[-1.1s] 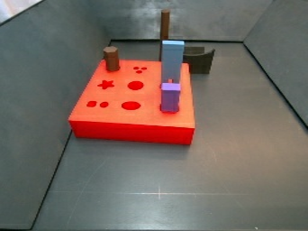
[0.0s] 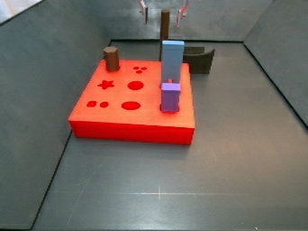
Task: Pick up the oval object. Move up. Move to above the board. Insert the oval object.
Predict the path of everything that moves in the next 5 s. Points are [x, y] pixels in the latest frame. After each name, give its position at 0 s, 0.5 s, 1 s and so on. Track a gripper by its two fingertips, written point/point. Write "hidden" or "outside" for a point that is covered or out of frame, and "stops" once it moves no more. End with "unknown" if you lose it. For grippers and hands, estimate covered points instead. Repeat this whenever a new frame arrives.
long brown oval peg: [164, 37] [162, 37] [161, 36] [160, 28] [154, 12] [146, 0] hidden [143, 0] [144, 0] stops
gripper: [178, 27]/[149, 24] [170, 26]/[157, 25] [169, 26]/[156, 24] [170, 16]/[157, 14] outside outside outside outside outside outside outside

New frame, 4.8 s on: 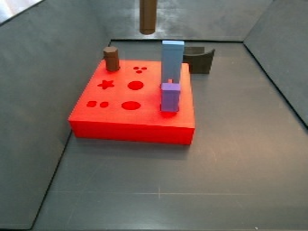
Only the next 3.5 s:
long brown oval peg: [148, 0] [142, 4] [139, 28] [137, 48] [137, 57] [137, 67] [126, 68] [130, 88]
gripper: outside outside outside [148, 44]/[129, 37] [145, 56]/[133, 47] [140, 57]/[136, 46] [123, 61]/[125, 50] [130, 84]/[132, 73]

